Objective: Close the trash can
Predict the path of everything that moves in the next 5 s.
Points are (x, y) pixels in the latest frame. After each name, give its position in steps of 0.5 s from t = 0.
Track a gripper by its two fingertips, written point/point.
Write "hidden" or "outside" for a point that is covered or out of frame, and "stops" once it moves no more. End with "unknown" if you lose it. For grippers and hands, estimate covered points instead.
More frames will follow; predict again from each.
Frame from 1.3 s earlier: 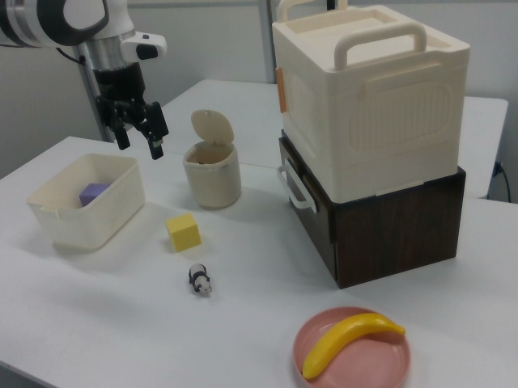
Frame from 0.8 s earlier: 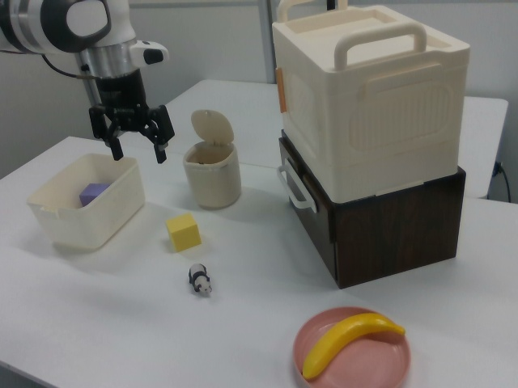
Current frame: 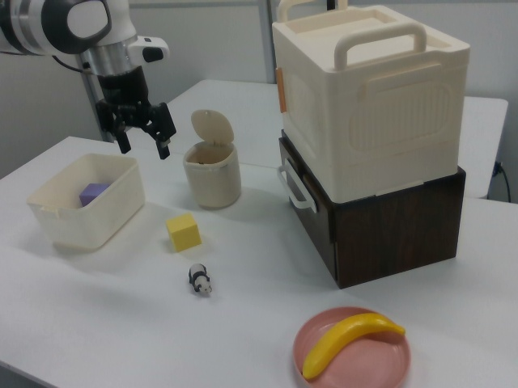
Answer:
cream trash can lid: (213, 128) (213, 128) (213, 128) (213, 128) (213, 128) (213, 128) (213, 128) (213, 128) (212, 128) (211, 130) (209, 139)
gripper: (166, 157)/(131, 153) (166, 156)/(141, 152) (162, 143)/(162, 143) (180, 99)/(180, 99) (197, 71)/(197, 71) (207, 84)/(206, 84) (211, 94)/(211, 94) (211, 101)/(211, 101) (213, 107)/(213, 107) (217, 117)/(216, 117) (213, 134)/(213, 134)

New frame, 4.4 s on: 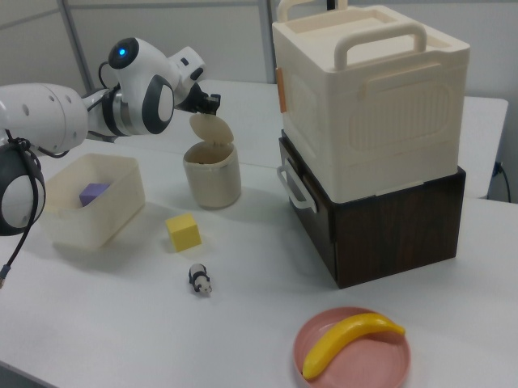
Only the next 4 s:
cream trash can lid: (212, 129) (209, 137) (208, 143) (209, 147) (210, 151) stops
gripper: (216, 114)/(215, 114) (213, 130)/(213, 130) (212, 146)/(212, 146) (209, 157)/(208, 157) (209, 155)/(208, 155) (192, 106)/(189, 106) (173, 144)/(144, 145) (161, 149)/(128, 143) (161, 152)/(129, 145)

